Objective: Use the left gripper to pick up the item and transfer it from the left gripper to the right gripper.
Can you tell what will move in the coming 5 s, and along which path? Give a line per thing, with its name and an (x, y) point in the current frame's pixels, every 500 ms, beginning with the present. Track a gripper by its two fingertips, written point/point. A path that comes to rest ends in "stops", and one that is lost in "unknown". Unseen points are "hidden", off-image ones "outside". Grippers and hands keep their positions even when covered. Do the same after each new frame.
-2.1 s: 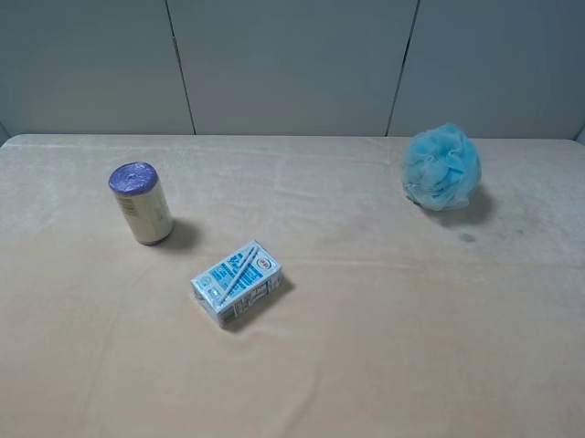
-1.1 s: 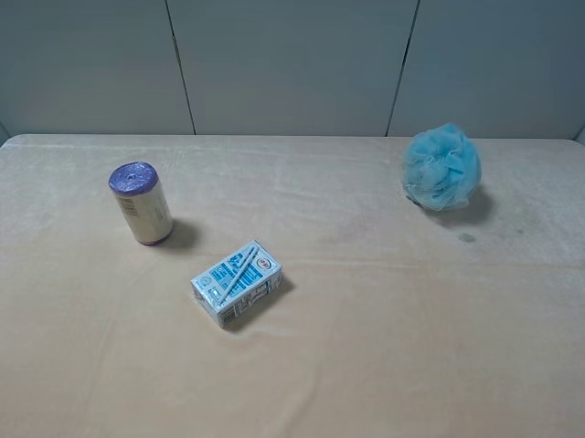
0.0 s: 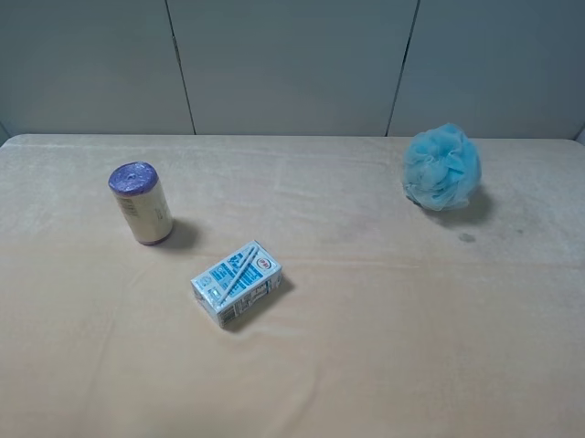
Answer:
white roll with purple ends: (141, 203) (141, 203) (141, 203) (141, 203) (141, 203) (140, 188) (147, 143) (181, 103) (251, 110) (344, 142) (381, 157)
left gripper: outside outside (25, 175)/(102, 180) (81, 189)/(152, 195) (111, 203)/(171, 212) (116, 190)/(159, 196) (123, 144)/(167, 146) (157, 108)/(201, 99) (225, 115)/(269, 105) (312, 140)/(365, 142) (347, 155)/(405, 156)
right gripper: outside outside outside outside outside outside outside outside outside (485, 218)/(554, 152) (396, 187)/(460, 121)

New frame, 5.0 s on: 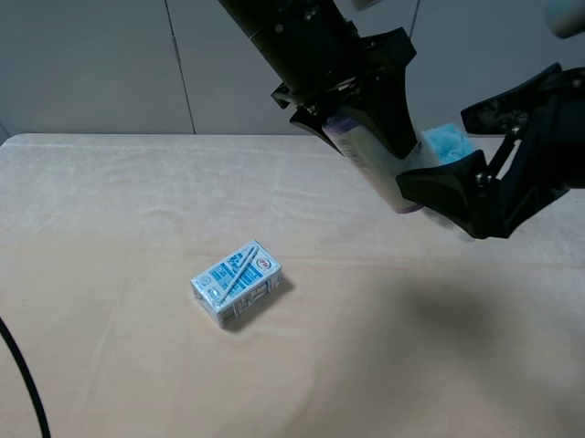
white roll with purple ends: (380, 157) (384, 154) (389, 153) (389, 153) (394, 159) stops
left gripper: (346, 155)/(405, 156) (350, 153)/(409, 151) (355, 153)/(413, 150) (356, 155)/(413, 152) (343, 146)/(427, 141) (333, 137)/(414, 132) (282, 63)/(356, 53) outside outside outside outside
right gripper: (399, 186)/(463, 120) (359, 197)/(422, 129) (352, 198)/(411, 136) (359, 190)/(409, 142) (360, 198)/(409, 148) stops

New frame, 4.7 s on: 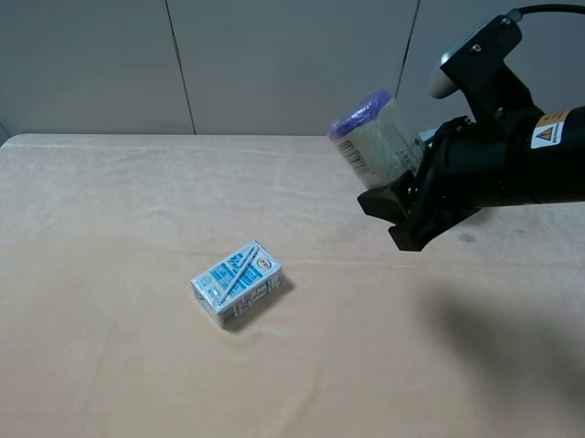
white roll with purple ends: (395, 160) (395, 160) (397, 170) (404, 178) (404, 203) (398, 237) (396, 247) (395, 259) (396, 266) stops
right gripper: (360, 203)/(409, 152) (360, 203)/(409, 152) (364, 214)/(412, 163) (378, 216)/(423, 172) (383, 236)/(427, 199) (381, 269)/(423, 237) (379, 278)/(424, 246) (371, 280)/(430, 249) (368, 266)/(430, 242) (397, 227)/(462, 206) (454, 195)/(531, 176)

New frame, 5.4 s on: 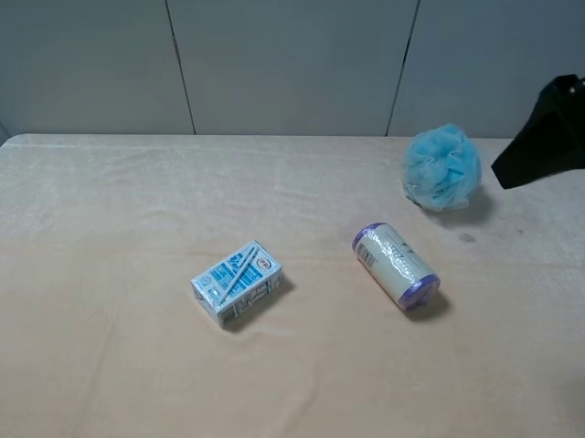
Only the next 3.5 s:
right gripper: (499, 179)/(583, 164) (560, 280)/(583, 266) outside outside outside outside outside outside

